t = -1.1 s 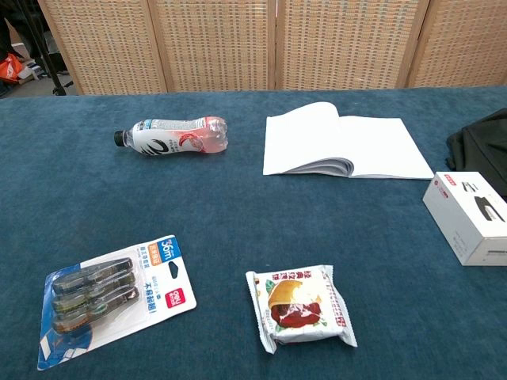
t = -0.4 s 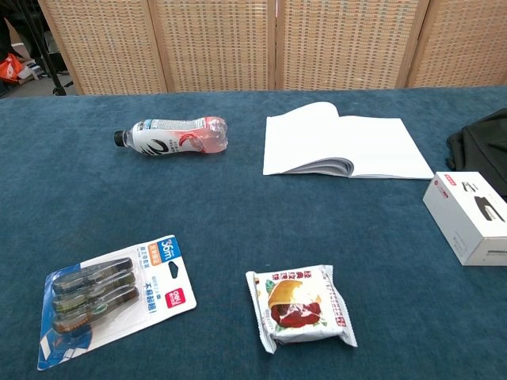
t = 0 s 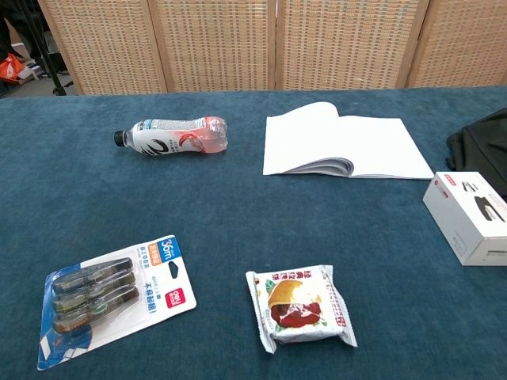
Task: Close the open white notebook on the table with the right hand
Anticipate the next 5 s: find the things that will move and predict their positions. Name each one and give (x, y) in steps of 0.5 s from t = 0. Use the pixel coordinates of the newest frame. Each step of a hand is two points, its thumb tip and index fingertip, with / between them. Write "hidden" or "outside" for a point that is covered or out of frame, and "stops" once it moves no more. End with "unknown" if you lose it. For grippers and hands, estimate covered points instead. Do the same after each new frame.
white notebook with yellow stripe: (343, 144) (343, 144) (343, 144) (343, 144) (343, 144) (343, 144) (343, 144) (343, 144) (343, 144) (346, 141) (359, 129)
right five-fingered robot hand: outside (465, 163)/(422, 71) (364, 174)/(330, 97) (316, 180)/(292, 111) (316, 177)/(294, 103) (311, 180)/(289, 110) (311, 180)/(290, 115) (311, 179)/(293, 116) (311, 179)/(295, 118) (313, 172)/(301, 114) (327, 142)/(315, 102)

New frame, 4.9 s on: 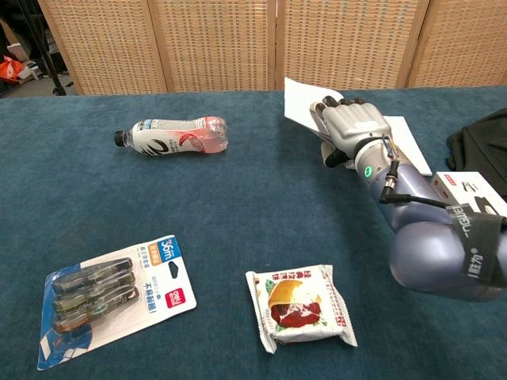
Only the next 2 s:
white notebook with yellow stripe: (356, 131) (368, 123) (383, 127) (387, 139) (387, 139)
right five-fingered robot hand: (324, 146)/(311, 107) (340, 126)/(329, 84) (368, 102)/(368, 44) (426, 90)/(429, 28) (494, 58)/(505, 4)

